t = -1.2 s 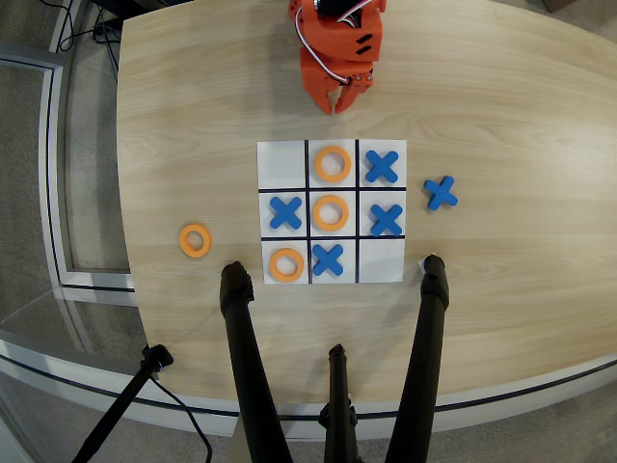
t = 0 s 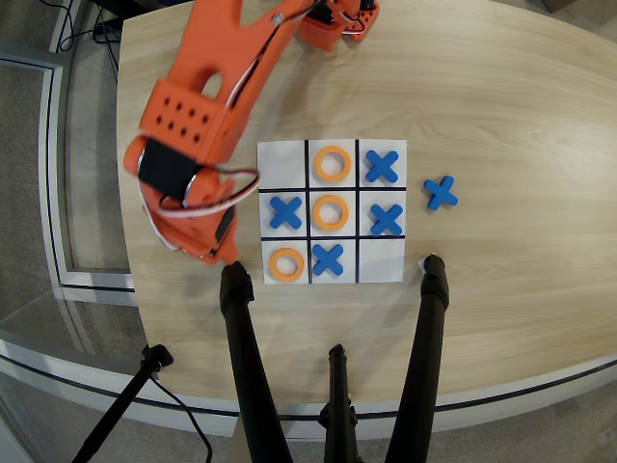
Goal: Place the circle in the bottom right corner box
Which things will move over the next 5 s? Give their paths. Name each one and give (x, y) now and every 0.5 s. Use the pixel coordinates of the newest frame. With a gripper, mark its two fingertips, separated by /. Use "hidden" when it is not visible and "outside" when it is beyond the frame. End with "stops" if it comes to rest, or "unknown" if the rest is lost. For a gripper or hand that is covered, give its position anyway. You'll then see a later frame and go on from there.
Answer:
orange ring: hidden hidden hidden hidden hidden (208, 166) (205, 164) (283, 152) (283, 157) (281, 165) hidden
gripper: (198, 240)/(229, 259) (196, 242)/(223, 260) (205, 240)/(232, 254) (201, 241)/(228, 254) (218, 174)/(242, 189) (224, 169)/(227, 171) (207, 187)/(210, 189) (272, 178)/(276, 181) (306, 168)/(310, 169) (299, 168)/(302, 170) (295, 167)/(299, 169)

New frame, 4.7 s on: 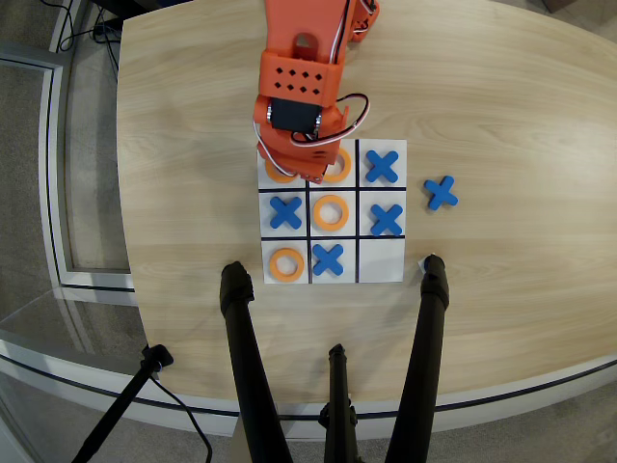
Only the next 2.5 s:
gripper: (298, 168)/(302, 170) (293, 167)/(302, 170) (286, 203)/(304, 208) (326, 136)/(344, 137) (331, 113)/(331, 113) (269, 90)/(270, 91)

